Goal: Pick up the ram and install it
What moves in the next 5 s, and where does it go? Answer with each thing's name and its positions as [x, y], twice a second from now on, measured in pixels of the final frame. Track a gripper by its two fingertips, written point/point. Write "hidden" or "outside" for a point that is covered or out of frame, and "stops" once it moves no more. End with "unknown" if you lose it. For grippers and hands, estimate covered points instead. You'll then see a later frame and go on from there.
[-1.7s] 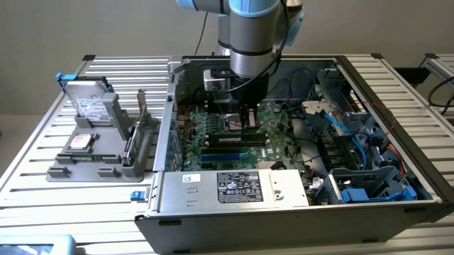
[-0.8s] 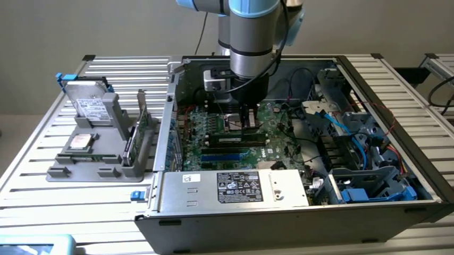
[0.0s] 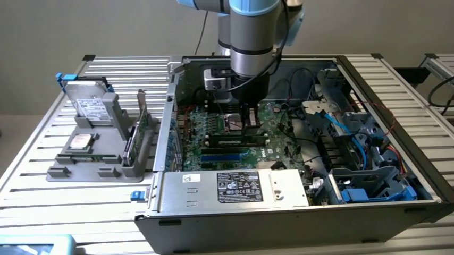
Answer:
gripper: [246, 134]/[247, 140] [248, 132]/[250, 137] [251, 129]/[252, 135] [251, 129]/[253, 134] [251, 129]/[253, 134] [251, 130]/[252, 134] [252, 131]/[252, 132] [255, 132]/[255, 132] stops

